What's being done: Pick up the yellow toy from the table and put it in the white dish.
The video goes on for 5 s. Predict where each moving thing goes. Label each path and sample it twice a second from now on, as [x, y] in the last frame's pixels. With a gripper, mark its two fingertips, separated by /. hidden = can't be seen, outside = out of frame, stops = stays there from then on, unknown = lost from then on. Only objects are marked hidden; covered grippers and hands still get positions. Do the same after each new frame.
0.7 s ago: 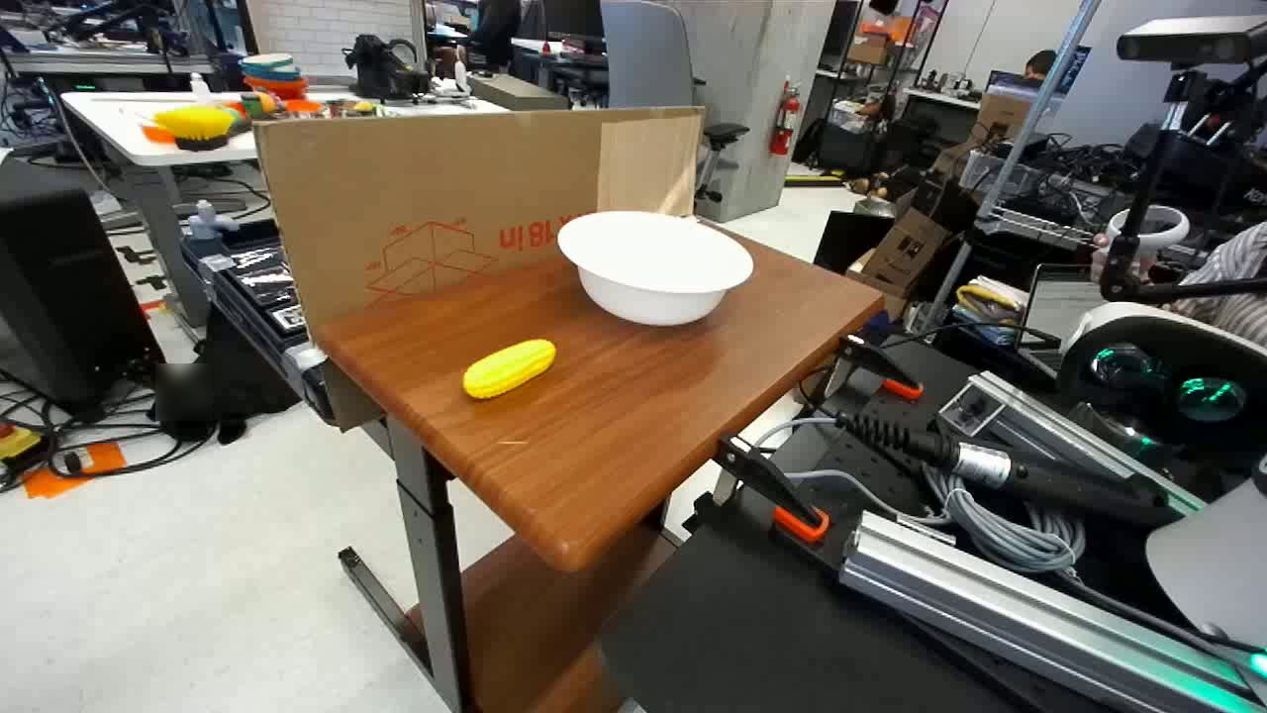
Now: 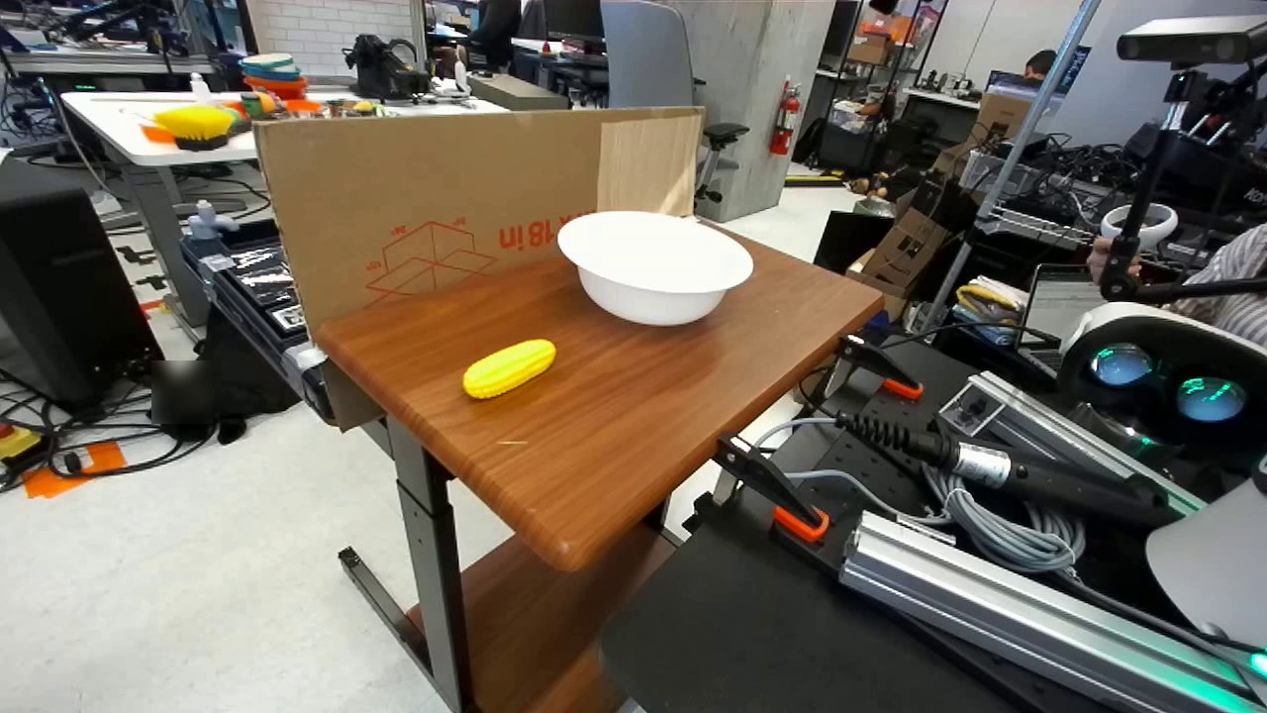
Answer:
gripper: outside/[880, 11] [872, 9]/[856, 27] [751, 59]/[763, 83] [674, 179]/[719, 212] [634, 271]/[706, 305] [554, 255]/[631, 286] [488, 281]/[567, 314] [493, 325]/[568, 352] [490, 335]/[560, 362] stops

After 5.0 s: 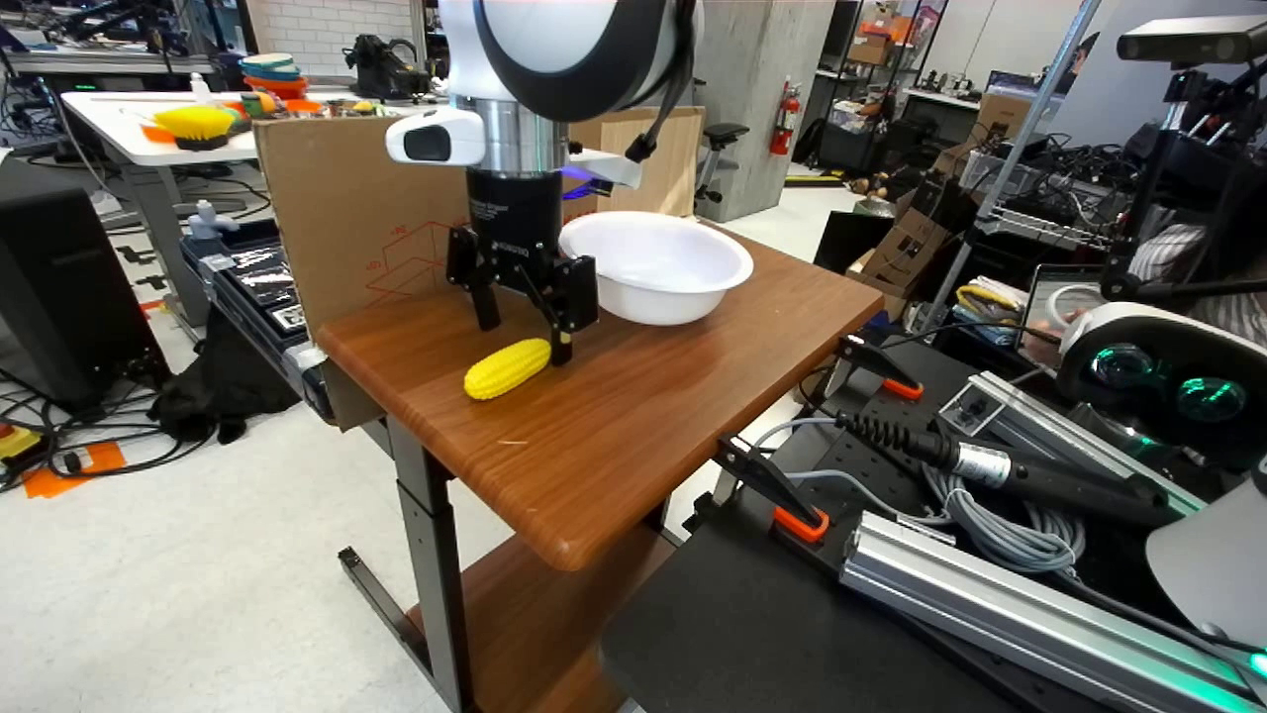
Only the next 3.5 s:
yellow toy corn cob: [507, 368] [504, 369] [501, 370] [500, 365] [521, 274] [569, 174] [645, 203] [651, 252]
gripper: [491, 332]/[558, 360] [472, 343]/[540, 373] [444, 372]/[515, 403] [459, 385]/[489, 400] [452, 311]/[473, 326] [537, 163]/[547, 176] [618, 213]/[623, 222] [617, 244]/[622, 258]

